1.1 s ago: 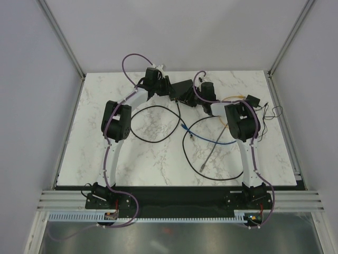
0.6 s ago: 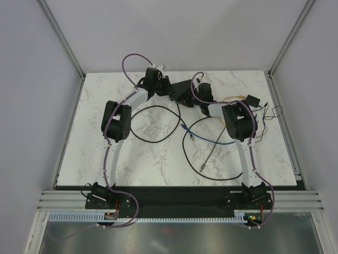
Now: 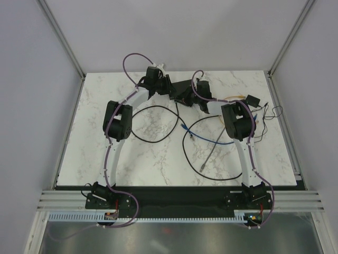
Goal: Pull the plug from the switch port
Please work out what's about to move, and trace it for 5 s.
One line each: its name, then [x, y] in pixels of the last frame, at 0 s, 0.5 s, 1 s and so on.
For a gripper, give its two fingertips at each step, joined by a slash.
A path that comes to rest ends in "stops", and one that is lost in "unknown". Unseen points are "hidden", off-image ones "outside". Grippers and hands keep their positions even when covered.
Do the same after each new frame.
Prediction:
black network switch: [180, 90] [182, 92] [183, 93] [186, 92] [189, 92] [190, 93] stops
black cable with plug: [160, 123] [160, 124] [160, 125] [160, 124] [161, 124] [161, 124] [161, 125] [161, 126] [162, 129] [197, 127] [220, 126]
robot's left gripper: [172, 92]/[175, 91] [174, 91]/[177, 91] [176, 91]/[178, 91] [163, 99]/[171, 100] [168, 95]/[176, 99] [169, 96]/[176, 99] [171, 96]/[179, 100] [172, 96]/[180, 99] [159, 100]/[169, 101] [149, 95]/[159, 94] [153, 105]/[163, 103]
robot's right gripper: [175, 100]/[176, 101] [176, 102]/[177, 103] [178, 102]/[179, 103] [180, 101]/[181, 102] [181, 101]/[182, 102] [182, 102]/[183, 102] [182, 102]/[183, 102] [180, 107]/[181, 108] [186, 112]/[187, 113] [231, 100]/[232, 101] [254, 104]/[256, 104]

